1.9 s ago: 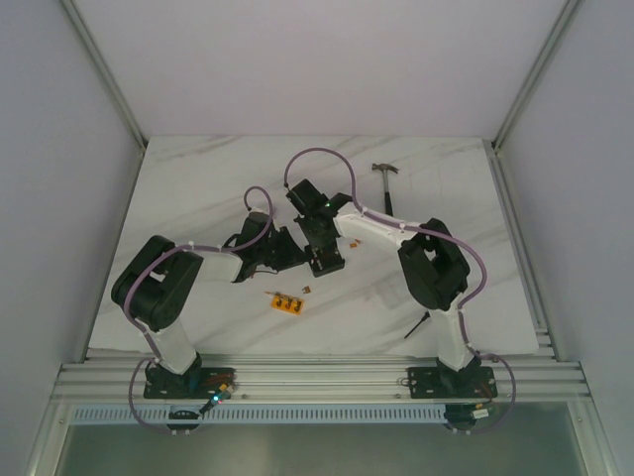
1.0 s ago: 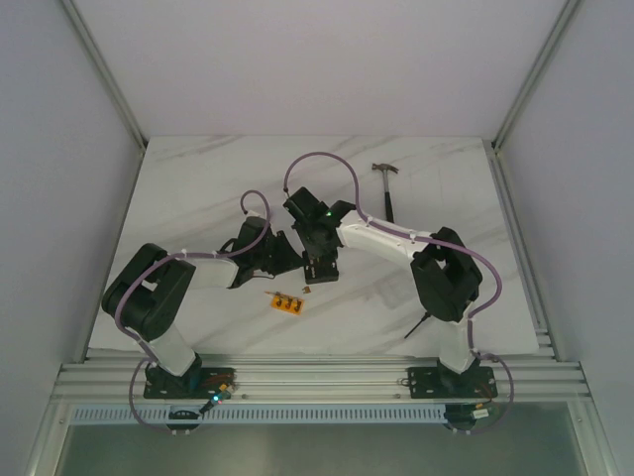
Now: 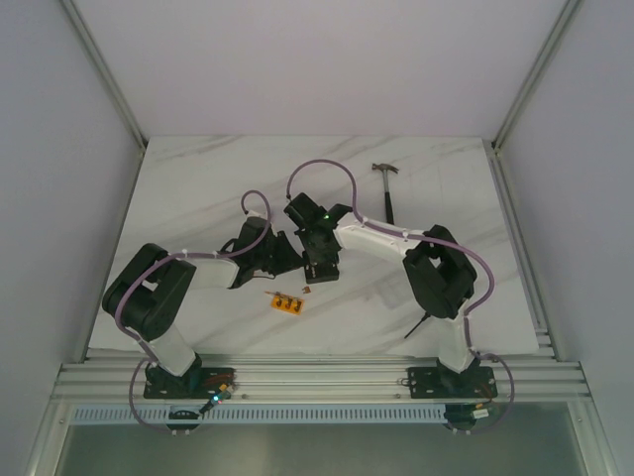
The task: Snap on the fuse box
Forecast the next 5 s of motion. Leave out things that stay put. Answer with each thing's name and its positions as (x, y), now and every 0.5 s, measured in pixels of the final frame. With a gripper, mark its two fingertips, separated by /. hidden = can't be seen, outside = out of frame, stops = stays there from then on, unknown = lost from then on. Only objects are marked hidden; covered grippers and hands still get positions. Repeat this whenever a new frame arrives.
left gripper: (303, 265)/(300, 259) (303, 263)/(291, 243) (302, 259)/(280, 226) (299, 256)/(273, 223) (299, 256)/(273, 223) (300, 256)/(274, 223) (301, 256)/(274, 223) (303, 252)/(275, 219) (306, 245)/(277, 212) stops
right gripper: (319, 263)/(324, 262) (326, 251)/(336, 248) (337, 239)/(351, 234) (344, 238)/(355, 232) (342, 231)/(353, 225) (343, 229)/(353, 225) (346, 232)/(354, 229) (346, 235)/(354, 232) stops

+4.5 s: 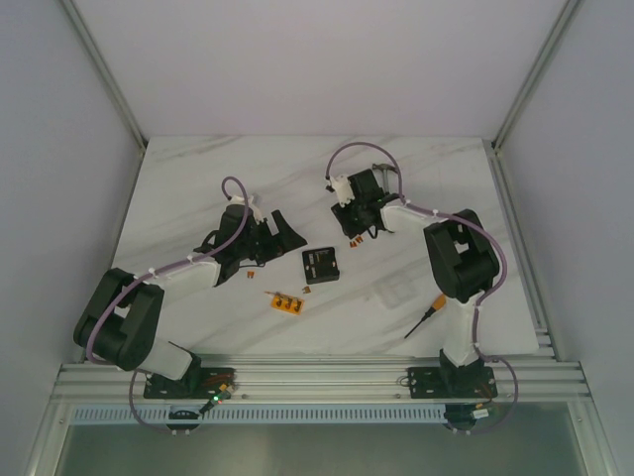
left gripper: (307, 243)/(277, 210) (307, 243)/(277, 210) (307, 243)/(277, 210) (309, 238)/(278, 206) (315, 229)/(280, 198) (316, 229)/(299, 214) (316, 230)/(311, 226) (313, 233)/(308, 229) (310, 237)/(304, 233) (306, 241)/(284, 222) (302, 243)/(270, 215)
right gripper: (350, 238)/(357, 234) (350, 236)/(356, 233) (351, 238)/(357, 235) (346, 238)/(350, 237) (322, 238)/(325, 241) (316, 236)/(319, 239) (313, 234)/(316, 238) (315, 234)/(324, 241) (318, 233)/(332, 245) (333, 245)/(350, 247) (343, 251)/(363, 249)

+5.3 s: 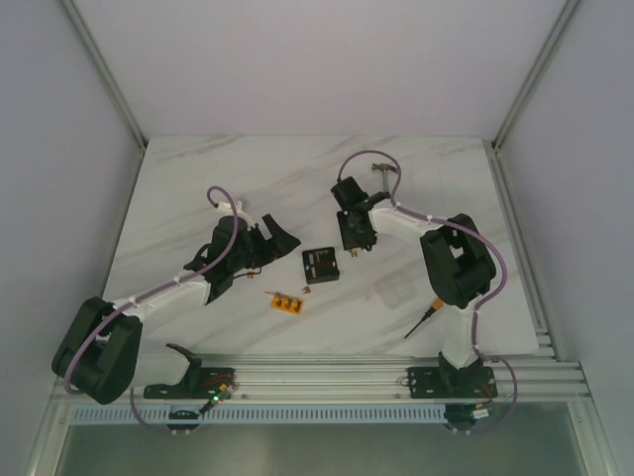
left gripper: (301, 243)/(268, 214) (301, 244)/(268, 215) (301, 244)/(268, 215) (301, 244)/(268, 215) (300, 243)/(267, 214) (300, 243)/(267, 214) (300, 243)/(267, 214) (311, 244)/(277, 219) (320, 246)/(292, 227) (321, 247)/(306, 235) (323, 248)/(319, 243)
right gripper: (346, 250)/(364, 248) (346, 252)/(361, 250) (346, 252)/(361, 250) (348, 253)/(363, 250) (346, 247)/(362, 245) (349, 250)/(362, 248) (351, 251)/(359, 250) (343, 247)/(348, 247) (331, 242)/(335, 243) (323, 240)/(326, 243) (315, 238)/(318, 242)

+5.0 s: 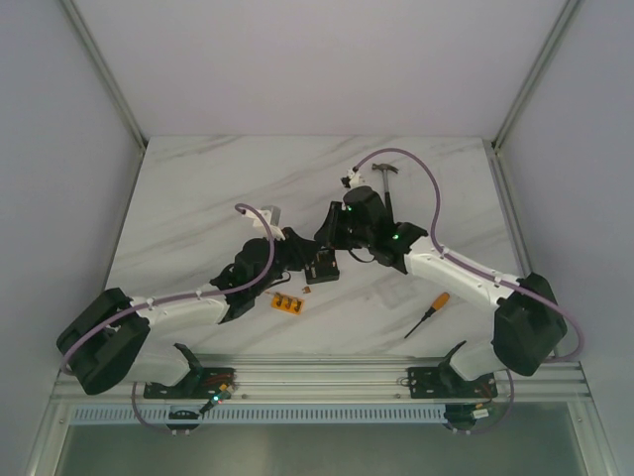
left gripper: (323, 248)/(319, 243) (321, 247)/(318, 243) (318, 245)/(316, 242) (326, 252)/(324, 249) (333, 258)/(331, 255) (331, 257)/(330, 253) (331, 257)/(330, 253) (332, 259)/(329, 253) (324, 259)/(312, 244) (306, 259)/(281, 229) (305, 265)/(290, 245)
right gripper: (315, 238)/(318, 242) (313, 238)/(317, 244) (312, 239)/(316, 246) (322, 241)/(325, 251) (331, 243)/(333, 255) (331, 247)/(333, 256) (331, 249)/(332, 255) (330, 250)/(331, 254) (329, 252)/(330, 255) (325, 256)/(328, 259) (321, 260)/(325, 262)

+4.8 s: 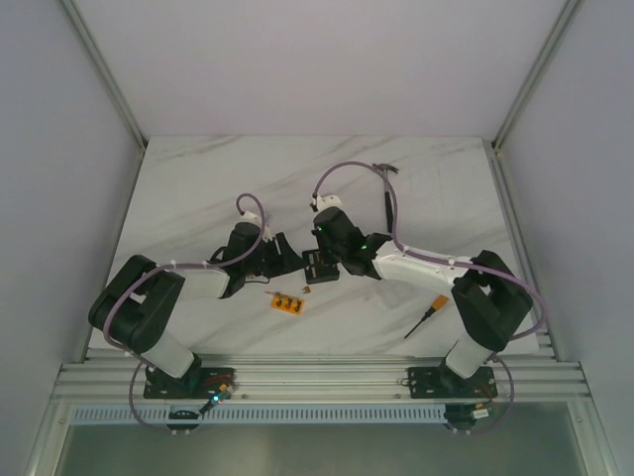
left gripper: (305, 265)/(283, 233) (305, 266)/(300, 261) stops

